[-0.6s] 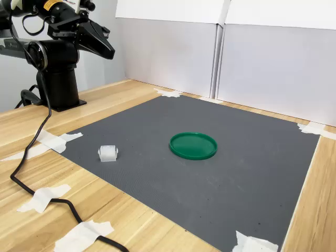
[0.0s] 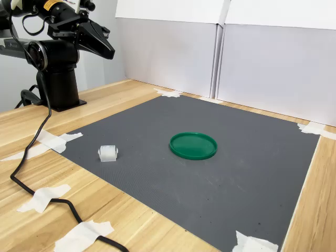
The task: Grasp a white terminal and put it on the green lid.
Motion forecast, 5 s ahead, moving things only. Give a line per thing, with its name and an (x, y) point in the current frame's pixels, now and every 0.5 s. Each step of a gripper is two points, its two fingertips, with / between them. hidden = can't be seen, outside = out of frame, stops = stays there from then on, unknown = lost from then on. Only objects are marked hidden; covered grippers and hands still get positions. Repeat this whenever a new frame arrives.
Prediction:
black robot gripper: (112, 55)/(113, 55) (108, 41)/(110, 40) (105, 27)/(107, 26) (95, 36)/(97, 34) (86, 55)/(88, 54) (93, 77)/(95, 75) (100, 98)/(102, 97) (106, 120)/(107, 117) (106, 137)/(107, 131) (108, 153)/(109, 143) (113, 161)/(114, 148)

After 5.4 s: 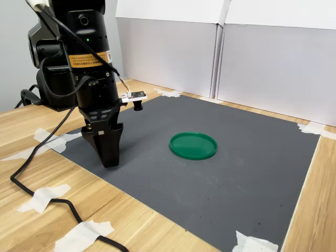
white terminal: hidden (109, 152) (111, 145) hidden (188, 92) (187, 127) (185, 138) stops
black robot gripper: (111, 166)/(112, 154) (109, 164)/(110, 154) (119, 144)/(119, 137) (155, 96)/(153, 92) (192, 98)/(187, 94) (192, 133)/(187, 128) (195, 146)/(186, 139) (177, 109)/(172, 104) (158, 71)/(158, 69) (139, 50)/(141, 49) (129, 53)/(130, 52)

